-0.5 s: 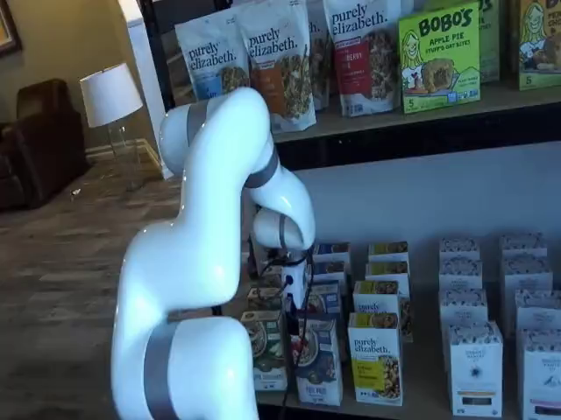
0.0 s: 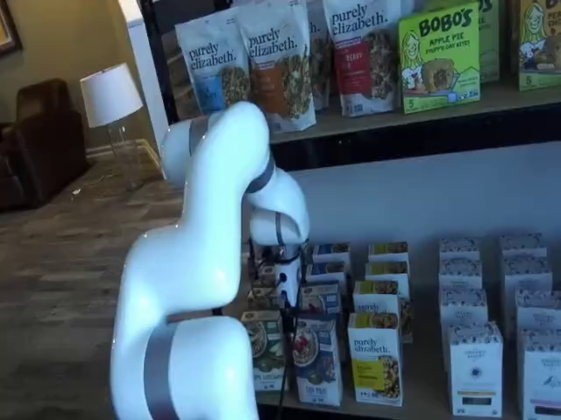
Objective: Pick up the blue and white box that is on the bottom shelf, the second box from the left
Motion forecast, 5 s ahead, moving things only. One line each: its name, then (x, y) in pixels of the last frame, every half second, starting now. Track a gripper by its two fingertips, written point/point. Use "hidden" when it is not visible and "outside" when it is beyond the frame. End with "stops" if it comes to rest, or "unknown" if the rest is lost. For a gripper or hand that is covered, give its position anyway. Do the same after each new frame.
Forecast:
gripper: (290, 328)/(297, 305) (296, 330)/(303, 307) (298, 334)/(305, 311) (299, 341)/(306, 319) (302, 347)/(308, 326) (303, 350)/(310, 329) (305, 350)/(311, 331) (306, 351)/(311, 334) (307, 350)/(311, 337) (305, 349)/(309, 336) (296, 352)/(300, 338)

